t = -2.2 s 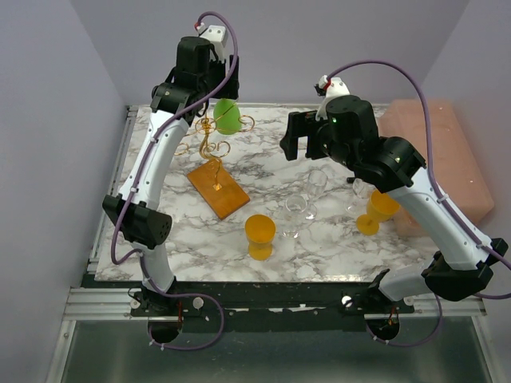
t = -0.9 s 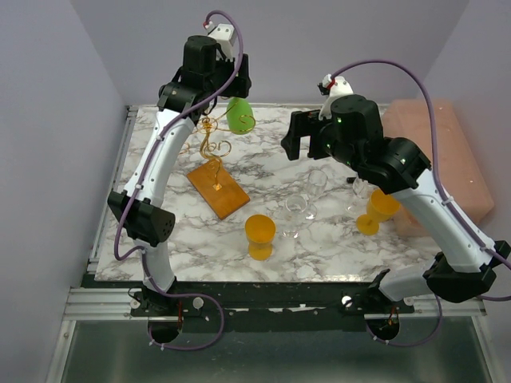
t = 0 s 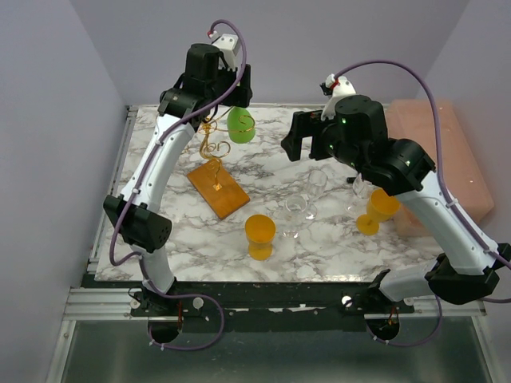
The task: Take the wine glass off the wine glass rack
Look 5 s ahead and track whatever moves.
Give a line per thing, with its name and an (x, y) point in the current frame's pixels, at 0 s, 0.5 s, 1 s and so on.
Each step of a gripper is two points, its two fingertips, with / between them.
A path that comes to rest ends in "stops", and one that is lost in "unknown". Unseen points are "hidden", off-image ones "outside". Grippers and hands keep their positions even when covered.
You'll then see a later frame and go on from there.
green plastic wine glass: (240, 114) (237, 117) (229, 116) (224, 112) (221, 105) (226, 96) (237, 90) (250, 92) (260, 97) (271, 102) (268, 111)
robot's left gripper: (227, 89)/(251, 94) (225, 92)/(248, 97) (216, 90)/(240, 96) (210, 86)/(235, 92) (207, 81)/(232, 86) (210, 69)/(236, 74) (219, 66)/(244, 71) (234, 65)/(257, 70) (245, 69)/(266, 73) (245, 72)/(265, 76) (237, 76)/(256, 80)
robot's right gripper: (284, 141)/(316, 135) (283, 142)/(316, 135) (283, 142)/(315, 136) (283, 143)/(315, 136) (282, 144)/(314, 137) (282, 145)/(314, 138) (282, 147)/(313, 140) (287, 146)/(320, 140) (286, 138)/(318, 134) (282, 129)/(311, 128) (293, 121)/(319, 123)

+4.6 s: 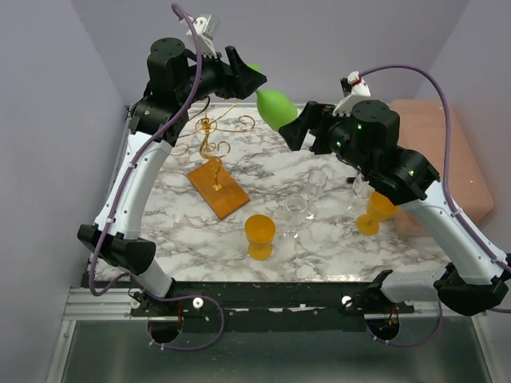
green plastic wine glass: (272, 102) (268, 113) (263, 123) (259, 132) (260, 132) (261, 135) (262, 138) (263, 141) (265, 143) (271, 143) (299, 144)
robot's left gripper: (245, 73)/(264, 76) (235, 78)/(253, 81) (227, 100)/(244, 103) (222, 104)/(238, 107) (220, 105)/(235, 106) (221, 108)/(233, 108) (222, 111)/(232, 111) (220, 112)/(230, 112) (220, 117)/(233, 116) (215, 116)/(233, 117) (192, 118)/(217, 120)
robot's right gripper: (282, 128)/(312, 128) (292, 122)/(317, 123) (281, 139)/(301, 137) (276, 151)/(292, 148) (278, 154)/(287, 148) (280, 156)/(282, 148) (283, 157)/(281, 149) (281, 155)/(281, 155) (281, 157)/(281, 156) (286, 154)/(286, 153) (309, 148)/(310, 148)

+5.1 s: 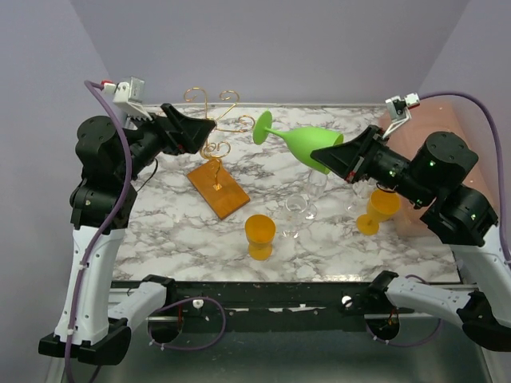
green plastic wine glass: (305, 144) (328, 171) (339, 201) (334, 224) (335, 233) (342, 235) (340, 236) stops
robot's left gripper: (187, 119)/(213, 121) (166, 123)/(197, 124) (156, 129)/(188, 128) (147, 133)/(181, 132) (135, 142)/(169, 137) (132, 153)/(165, 145) (129, 154)/(163, 146) (130, 155)/(164, 147) (129, 155)/(163, 147) (115, 154)/(150, 145) (115, 160)/(151, 153)
robot's right gripper: (313, 152)/(314, 152) (334, 172)/(336, 172) (339, 202)/(341, 202) (333, 223)/(334, 223) (331, 230)/(332, 230) (334, 230)/(336, 230) (330, 230)/(332, 230) (325, 230)/(334, 231) (317, 214)/(336, 216) (304, 178)/(334, 182) (311, 139)/(337, 142)

